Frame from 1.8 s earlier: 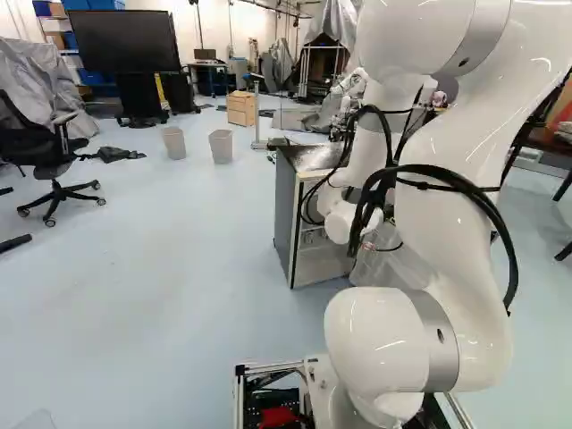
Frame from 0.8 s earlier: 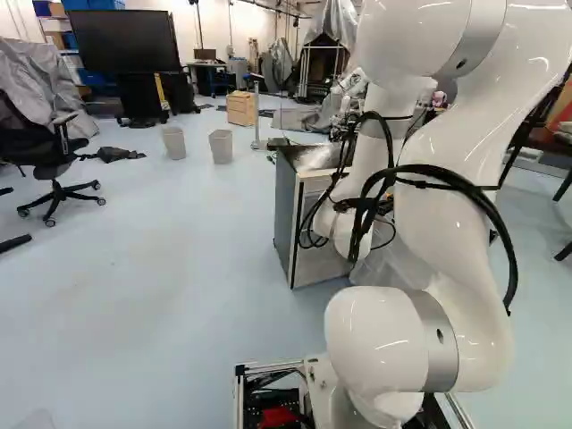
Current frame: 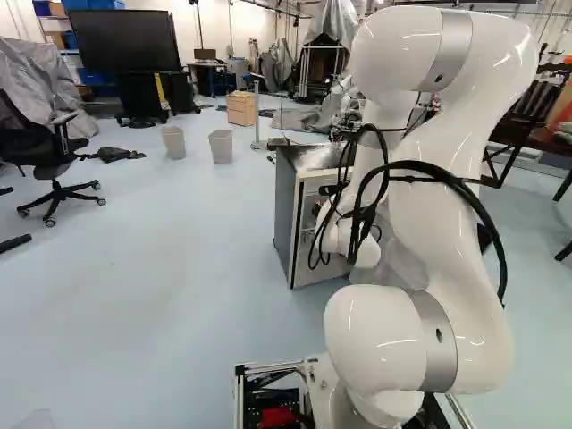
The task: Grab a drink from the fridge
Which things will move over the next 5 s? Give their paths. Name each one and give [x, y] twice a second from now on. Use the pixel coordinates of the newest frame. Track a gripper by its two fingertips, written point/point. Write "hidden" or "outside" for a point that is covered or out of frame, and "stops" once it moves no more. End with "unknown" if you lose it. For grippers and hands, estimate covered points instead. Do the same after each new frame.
robot's right gripper: [319, 203]/[353, 200] [325, 211]/[359, 209] [331, 214]/[365, 214] [341, 217]/[377, 218] [353, 217]/[389, 221] [370, 217]/[407, 225] [386, 220]/[422, 232] [384, 216]/[418, 229] [380, 211]/[412, 224] [376, 206]/[407, 219] [377, 203]/[406, 216]

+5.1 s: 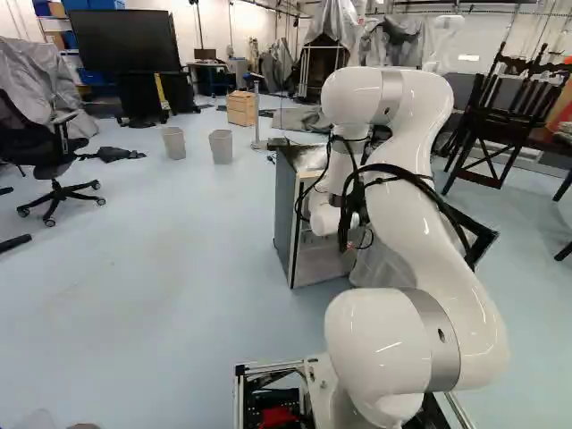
robot's right gripper: [379, 203]/[409, 217] [385, 205]/[415, 220] [393, 213]/[426, 228] [395, 212]/[426, 230] [397, 210]/[427, 233] [404, 211]/[434, 235] stops

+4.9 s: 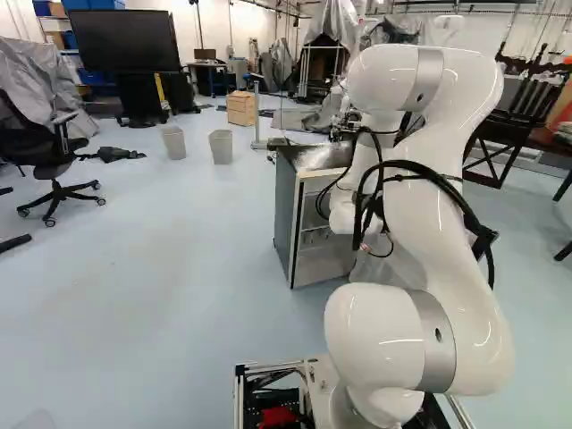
robot's right gripper: [406, 212]/[434, 237] [402, 214]/[429, 241] [399, 210]/[426, 237] [398, 207]/[424, 234] [401, 208]/[428, 235] [409, 212]/[437, 240] [412, 212]/[440, 240] [415, 212]/[442, 240] [416, 212]/[443, 240] [421, 215]/[443, 237] [428, 221]/[438, 231]

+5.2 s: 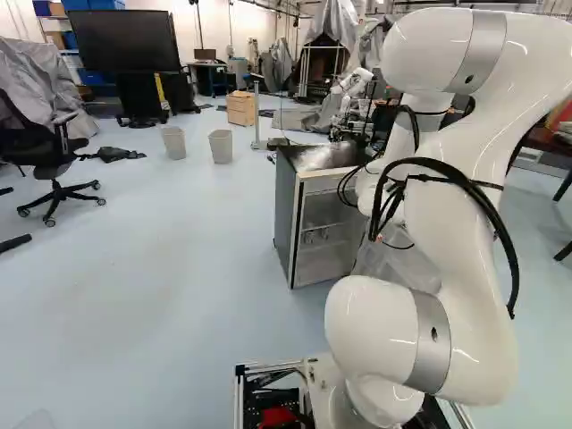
robot's right gripper: [428, 221]/[438, 231] [427, 221]/[437, 231] [424, 221]/[434, 230] [421, 216]/[431, 226] [415, 209]/[427, 218] [407, 200]/[419, 209] [386, 193]/[399, 199] [371, 188]/[384, 194] [359, 185]/[372, 189] [348, 182]/[361, 186] [335, 180]/[348, 183]

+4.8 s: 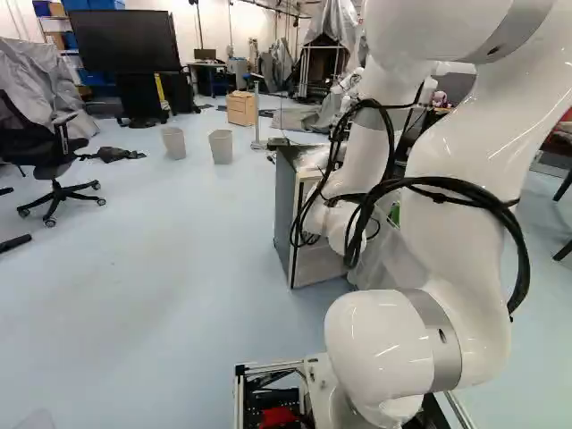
red soda can: hidden hidden hidden hidden hidden hidden hidden hidden [329, 190] [331, 182] [330, 173]
robot's right gripper: [341, 181]/[354, 184] [326, 180]/[338, 182] [314, 183]/[326, 184] [311, 184]/[323, 185] [313, 178]/[326, 178] [316, 175]/[329, 176] [319, 175]/[332, 176] [322, 174]/[334, 175] [324, 172]/[337, 173] [326, 170]/[338, 171] [325, 162]/[338, 163]

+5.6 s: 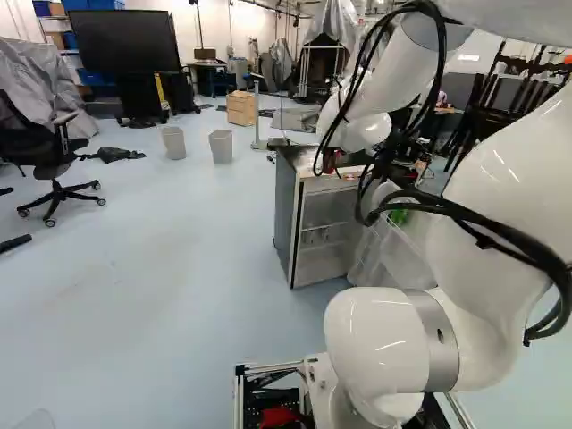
robot's right gripper: [324, 151]/[336, 152] [323, 147]/[335, 148] [321, 145]/[332, 146] [319, 148]/[330, 148] [318, 150]/[329, 151] [316, 148]/[327, 149] [315, 149]/[326, 150] [309, 148]/[333, 149] [308, 150]/[340, 153] [319, 154]/[352, 157] [333, 154]/[367, 161]

